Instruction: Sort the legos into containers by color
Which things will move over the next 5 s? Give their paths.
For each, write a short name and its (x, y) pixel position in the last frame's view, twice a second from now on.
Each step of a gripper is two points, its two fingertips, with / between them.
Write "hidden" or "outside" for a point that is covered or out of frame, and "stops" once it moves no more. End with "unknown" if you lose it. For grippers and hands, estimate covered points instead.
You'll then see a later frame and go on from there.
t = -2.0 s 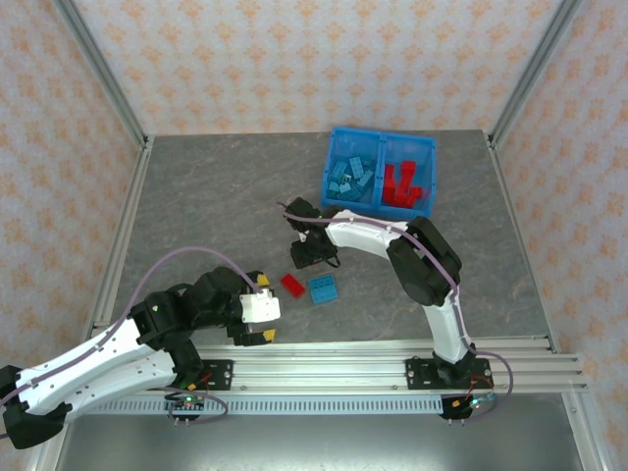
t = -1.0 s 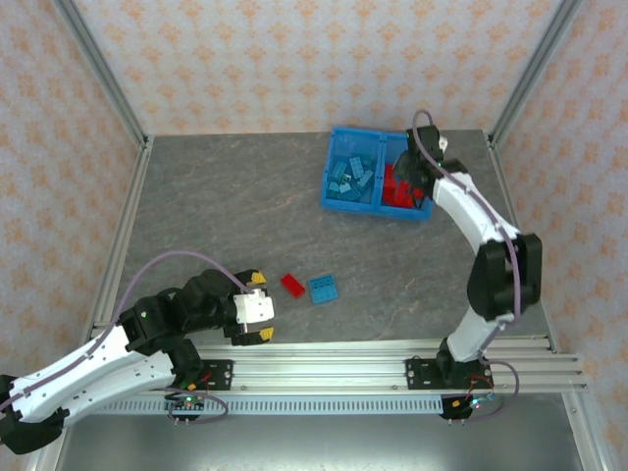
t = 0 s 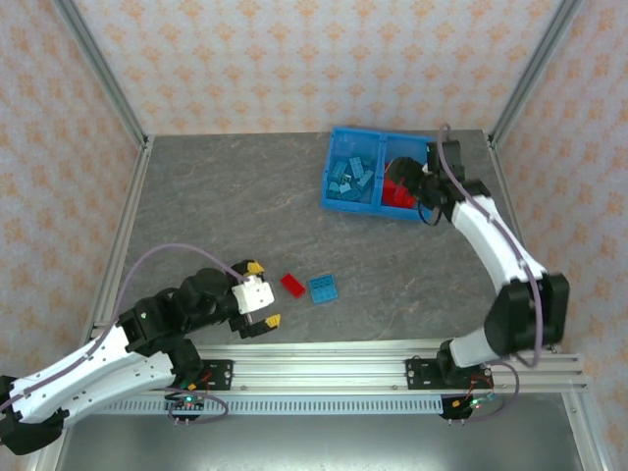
red lego brick: (292, 286) (292, 286) (292, 286) hidden hidden hidden hidden hidden hidden (397, 171) (397, 171)
robot's left gripper: (265, 272)/(279, 313) (262, 260)/(298, 257) (273, 290)/(298, 274) (286, 291)/(301, 281) (293, 270)/(303, 265) (373, 173)/(384, 172) (400, 171)/(412, 174) (392, 163)/(417, 171) (319, 191)/(345, 232) (279, 285)/(283, 328) (267, 290)/(270, 332)
robot's right gripper: (392, 172)/(416, 189) (350, 244)/(374, 248) (353, 264)/(378, 268) (353, 269)/(379, 272) (360, 267)/(387, 270) (418, 245)/(451, 256) (441, 250)/(477, 264) (438, 250)/(474, 266) (381, 250)/(415, 259) (323, 279)/(357, 272) (308, 289)/(336, 280)

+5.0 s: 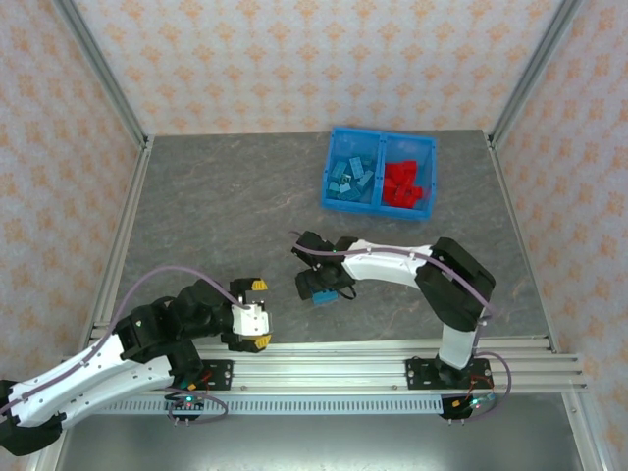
robot's left gripper: (267, 290)/(270, 332) (267, 292)/(267, 334) (255, 269)/(271, 310) (254, 267)/(272, 307) (253, 266)/(272, 306) (259, 273)/(271, 315) (271, 294)/(270, 335) (269, 297)/(267, 338) (268, 296)/(267, 337) (257, 272)/(272, 313) (247, 260)/(269, 297)
robot's right gripper: (308, 289)/(337, 280) (311, 281)/(330, 275) (336, 201)/(357, 202) (345, 157)/(364, 161) (338, 139)/(364, 144) (341, 192)/(372, 196) (329, 291)/(362, 287) (313, 295)/(346, 287) (319, 293)/(339, 288) (324, 232)/(345, 231) (344, 147)/(363, 150)

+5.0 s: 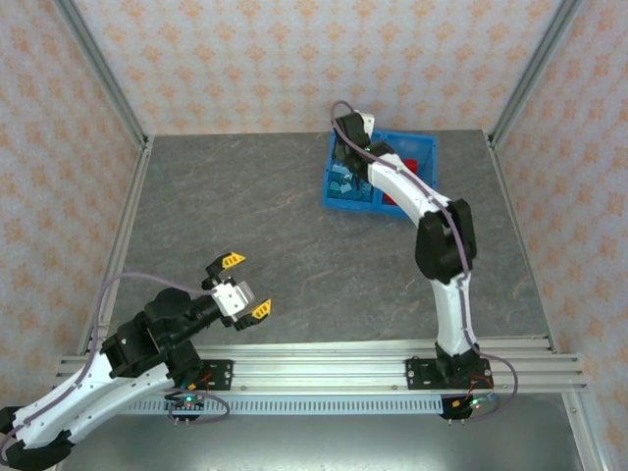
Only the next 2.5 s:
robot's left gripper: (246, 260)/(269, 297) (249, 258)/(270, 296) (247, 258)/(269, 296) (211, 236)/(251, 253) (167, 251)/(206, 240) (174, 234)/(208, 227)
robot's right gripper: (344, 147)/(363, 151) (341, 134)/(363, 139) (346, 135)/(374, 140) (426, 220)/(464, 232) (455, 236)/(487, 254) (438, 216)/(470, 229)

